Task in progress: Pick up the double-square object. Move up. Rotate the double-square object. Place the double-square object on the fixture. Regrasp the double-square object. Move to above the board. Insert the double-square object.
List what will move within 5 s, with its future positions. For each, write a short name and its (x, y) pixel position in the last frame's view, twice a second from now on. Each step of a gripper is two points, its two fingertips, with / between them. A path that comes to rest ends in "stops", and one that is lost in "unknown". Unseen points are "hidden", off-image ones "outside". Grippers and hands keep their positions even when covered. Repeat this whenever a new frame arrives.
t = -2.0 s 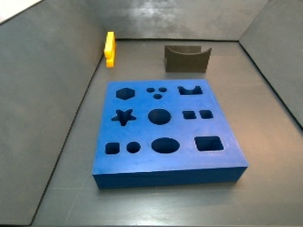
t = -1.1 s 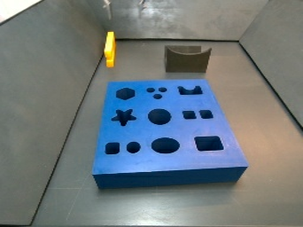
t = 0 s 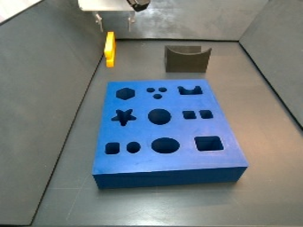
yellow double-square object: (110, 49) (110, 49) (110, 49) (110, 49) (111, 49) (119, 49) (117, 48) (117, 46) (116, 39) (118, 36) (120, 40)
gripper: (129, 31)/(105, 32) (129, 32)/(106, 33) (132, 33)/(108, 33) (131, 36)/(107, 36) (133, 37)/(109, 37) (126, 39)/(116, 39) (125, 38)/(114, 38) (125, 37)/(114, 37) (125, 29)/(114, 29) (126, 22)/(114, 22) (131, 30)/(119, 30)

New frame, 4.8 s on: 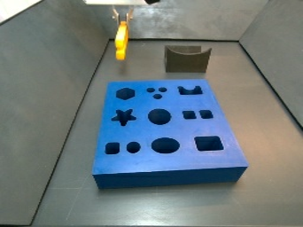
yellow double-square object: (122, 40) (117, 39) (112, 39) (109, 37) (106, 34) (107, 31) (110, 29) (113, 28) (118, 27) (122, 25) (124, 27)
gripper: (131, 29)/(119, 29) (131, 31)/(119, 29) (130, 31)/(120, 29) (128, 32)/(122, 28) (127, 32)/(124, 28) (125, 32)/(126, 27) (123, 32)/(128, 28) (121, 32)/(129, 28) (120, 31)/(130, 29) stops

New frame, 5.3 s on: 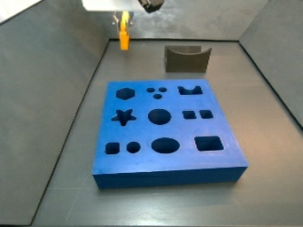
yellow double-square object: (125, 29) (125, 38) (125, 41) (126, 42) stops
gripper: (119, 35)/(130, 35) (119, 44)/(131, 44) (120, 45)/(131, 45) (120, 45)/(131, 45) (113, 42)/(139, 42) (112, 31)/(138, 31) (110, 23)/(137, 21) (111, 26)/(136, 22) (113, 28)/(133, 21) (117, 29)/(129, 20) (122, 30)/(125, 19)

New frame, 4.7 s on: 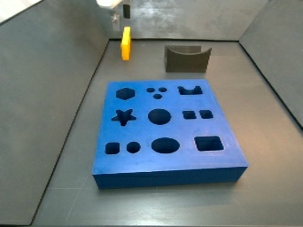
gripper: (119, 30)/(127, 19) (124, 30)/(123, 19) (128, 29)/(119, 20) (133, 28)/(114, 21) (136, 27)/(112, 22) (137, 25)/(110, 23) (137, 30)/(110, 28) (137, 39)/(111, 38) (137, 46)/(112, 44) (137, 50)/(112, 48) (137, 53)/(113, 51)

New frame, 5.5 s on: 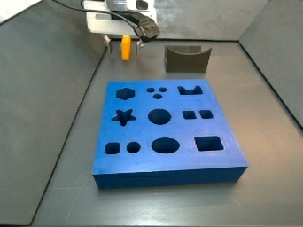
yellow double-square object: (126, 43) (126, 43) (126, 43) (126, 43) (126, 43) (125, 38) (125, 31) (124, 21) (123, 11) (121, 3) (125, 0)
gripper: (137, 55)/(113, 53) (137, 56)/(113, 54) (137, 56)/(113, 54) (137, 56)/(113, 54) (137, 56)/(113, 54) (131, 53)/(120, 52) (131, 42)/(119, 42) (131, 34)/(119, 34) (130, 22)/(118, 22) (129, 10)/(116, 9) (134, 1)/(120, 1)

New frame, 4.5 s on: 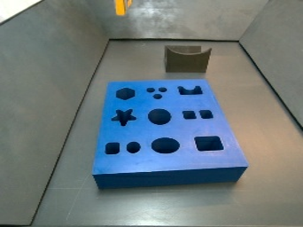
yellow double-square object: (121, 3) (125, 0) (137, 2) (148, 4) (157, 5) (165, 5) (171, 9) (175, 15) (180, 19) (186, 21) (187, 27)
gripper: (129, 10)/(116, 9) (134, 1)/(120, 1) (147, 6)/(132, 8) (158, 9)/(143, 11) (168, 10)/(153, 12) (175, 9)/(160, 11) (182, 9)/(167, 10) (188, 9)/(172, 9) (194, 9)/(177, 8) (201, 8)/(185, 8) (200, 24)/(185, 23)

